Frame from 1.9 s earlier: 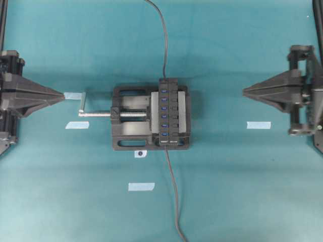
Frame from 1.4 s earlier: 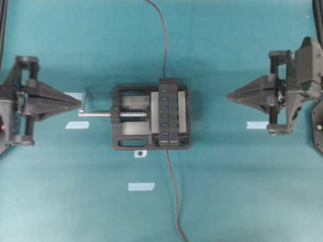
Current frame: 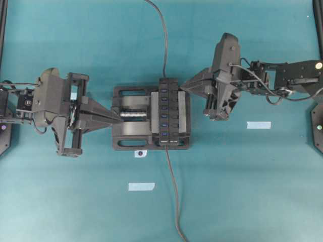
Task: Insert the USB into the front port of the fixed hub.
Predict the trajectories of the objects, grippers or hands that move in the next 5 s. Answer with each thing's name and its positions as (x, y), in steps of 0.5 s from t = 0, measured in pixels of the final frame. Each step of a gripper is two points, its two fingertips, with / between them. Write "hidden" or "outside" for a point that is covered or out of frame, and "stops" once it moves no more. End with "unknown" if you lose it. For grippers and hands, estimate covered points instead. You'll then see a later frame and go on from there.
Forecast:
left gripper: (123, 119)/(123, 122) (128, 122)/(128, 125) (132, 125)/(132, 128) (135, 126)/(135, 129) stops
right gripper: (180, 86)/(180, 88) (178, 82)/(178, 84) (175, 78)/(176, 80) (173, 76)/(173, 79) (171, 76)/(171, 78) (169, 75)/(169, 78) (170, 68)/(162, 86) (166, 66)/(158, 88) (164, 69)/(158, 86) (162, 74)/(159, 84) (160, 79)/(159, 82)

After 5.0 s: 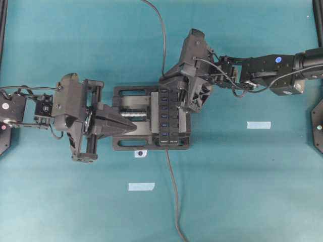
black USB plug with cable: (163, 80) (163, 79) (166, 80) (166, 95) (168, 110) (170, 125) (170, 138) (168, 137) (167, 130) stops
left gripper: (137, 127)/(137, 129) (137, 127)/(137, 129) (138, 126)/(138, 129) (139, 129)/(139, 131) (137, 130)/(137, 132) (134, 130)/(134, 132) (138, 131)/(138, 134) (141, 132)/(141, 135) stops
right gripper: (160, 79)/(159, 82) (158, 78)/(157, 83) (159, 78)/(158, 84) (161, 93)/(160, 98) (163, 108)/(162, 113) (165, 124)/(164, 129) (166, 136)/(165, 142) (164, 135)/(163, 140) (163, 127)/(162, 132) stops

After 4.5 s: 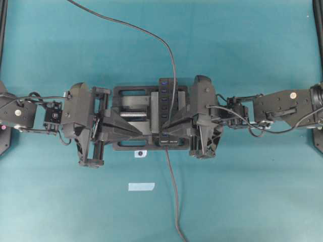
right gripper: (163, 126)/(161, 132) (162, 128)/(161, 133) (161, 129)/(160, 134) (160, 130)/(159, 135) (160, 131)/(159, 136) (159, 132)/(158, 137) (159, 132)/(158, 137) (159, 132)/(158, 137) (160, 129)/(158, 141) (159, 123)/(156, 142) (160, 119)/(158, 141)

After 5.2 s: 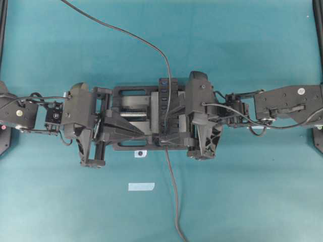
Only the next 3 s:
left gripper: (144, 133)/(144, 135) (145, 135)/(145, 137) (145, 136)/(145, 138) (143, 135)/(143, 137) (137, 133)/(137, 136) (133, 133)/(133, 135) (132, 133)/(132, 135)
right gripper: (161, 117)/(159, 140) (164, 118)/(161, 140) (170, 119)/(169, 140) (175, 118)/(174, 139) (179, 118)/(178, 139) (181, 117)/(180, 138) (184, 117)/(183, 138)

